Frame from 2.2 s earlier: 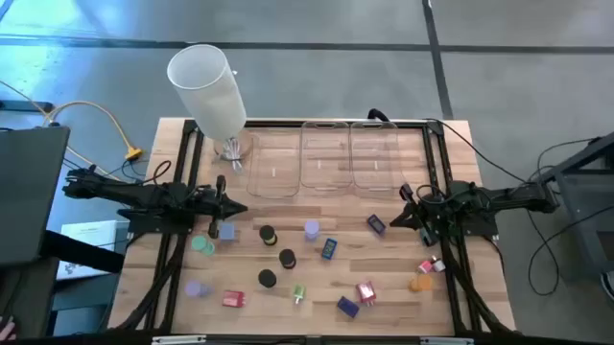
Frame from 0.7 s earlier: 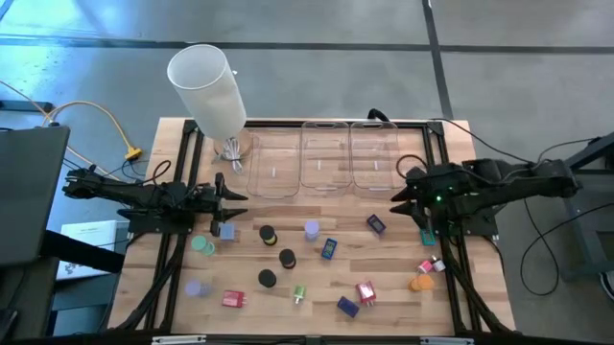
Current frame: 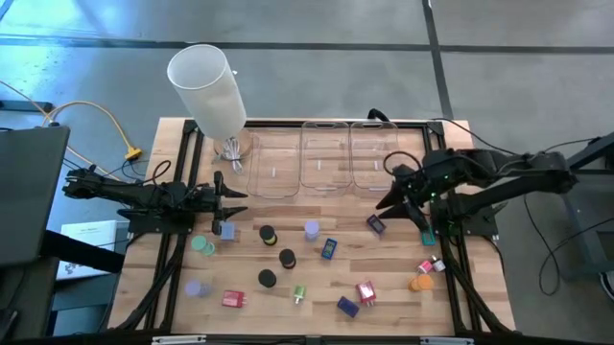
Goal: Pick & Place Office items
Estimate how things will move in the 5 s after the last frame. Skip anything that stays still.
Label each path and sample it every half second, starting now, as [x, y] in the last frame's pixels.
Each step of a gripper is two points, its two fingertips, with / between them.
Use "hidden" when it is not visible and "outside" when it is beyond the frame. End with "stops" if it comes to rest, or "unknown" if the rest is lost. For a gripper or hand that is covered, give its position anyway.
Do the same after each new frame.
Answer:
robot's right gripper: [375, 216]/[373, 209] [361, 225]/[362, 213] [367, 215]/[376, 202] [367, 216]/[377, 203] [367, 218]/[378, 205] [370, 215]/[382, 203] [371, 223]/[384, 211] [378, 226]/[391, 215] [380, 229]/[395, 219] [383, 225]/[397, 216] [376, 226]/[388, 216]

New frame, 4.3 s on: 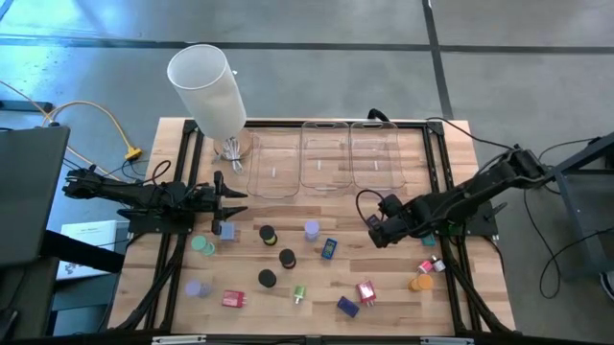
dark purple pencil sharpener: [376, 224] hidden hidden hidden hidden hidden hidden hidden hidden [363, 156] [366, 165]
robot's right gripper: [380, 229]/[394, 220] [376, 228]/[388, 219] [372, 227]/[382, 216] [373, 232]/[383, 220] [375, 231]/[380, 225] [373, 235]/[379, 229] [377, 227]/[382, 220] [379, 192]/[384, 185] [366, 148]/[372, 142] [367, 151]/[372, 145] [369, 160]/[374, 155]

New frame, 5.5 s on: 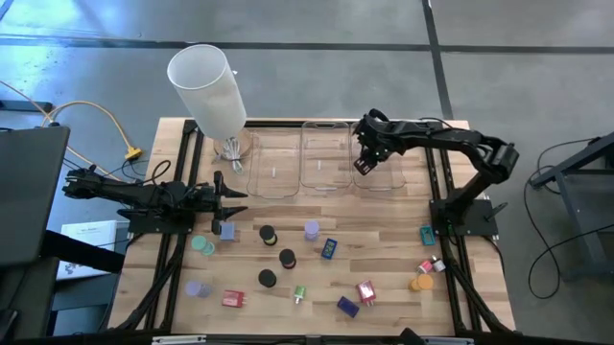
robot's right gripper: [367, 162]/[372, 157] [363, 167]/[369, 161] [358, 165]/[369, 155] [355, 152]/[365, 142] [356, 157]/[366, 146] [358, 191]/[367, 180] [355, 212]/[366, 199] [341, 218]/[354, 206] [334, 217]/[347, 204] stops

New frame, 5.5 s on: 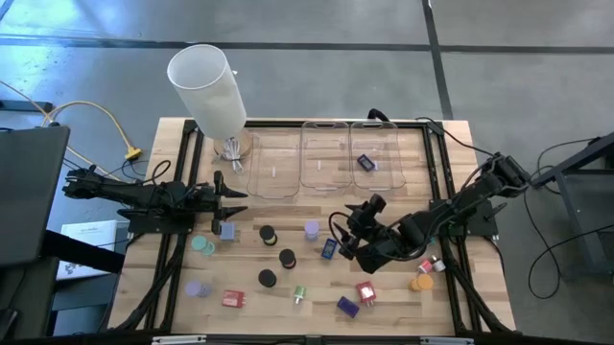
robot's right gripper: [334, 224]/[344, 208] [331, 244]/[338, 227] [321, 251]/[328, 234] [319, 252]/[325, 235] [319, 260]/[324, 243] stops

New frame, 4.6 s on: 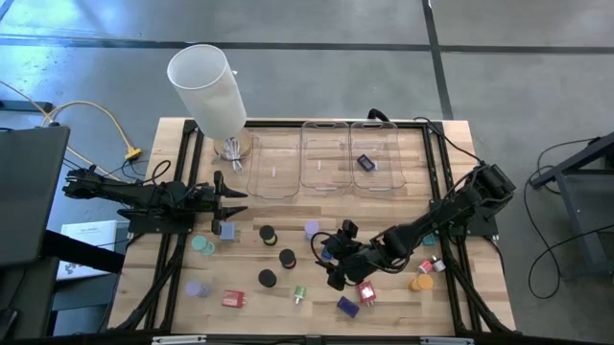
robot's right gripper: [316, 262]/[321, 244] [316, 262]/[321, 244] [316, 262]/[321, 244] [313, 261]/[318, 244] [309, 253]/[315, 236] [311, 251]/[317, 234] [310, 251]/[317, 235] [314, 247]/[322, 233] [314, 241]/[322, 227] [314, 247]/[322, 231] [313, 253]/[323, 233]

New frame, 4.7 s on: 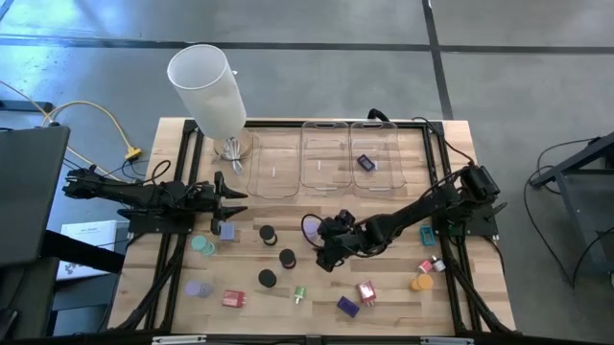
small lavender cylinder: [312, 230] [312, 230] [312, 230] [312, 230] [312, 230] [312, 230] [312, 230] [312, 224] [311, 191] [310, 159] [309, 133]
robot's right gripper: [313, 248]/[323, 230] [311, 246]/[322, 227] [306, 238]/[316, 218] [304, 235]/[313, 215] [304, 234]/[312, 215] [301, 236]/[309, 218] [302, 235]/[308, 220] [302, 236]/[306, 226] [303, 207]/[307, 196] [307, 144]/[312, 135] [305, 140]/[310, 132]

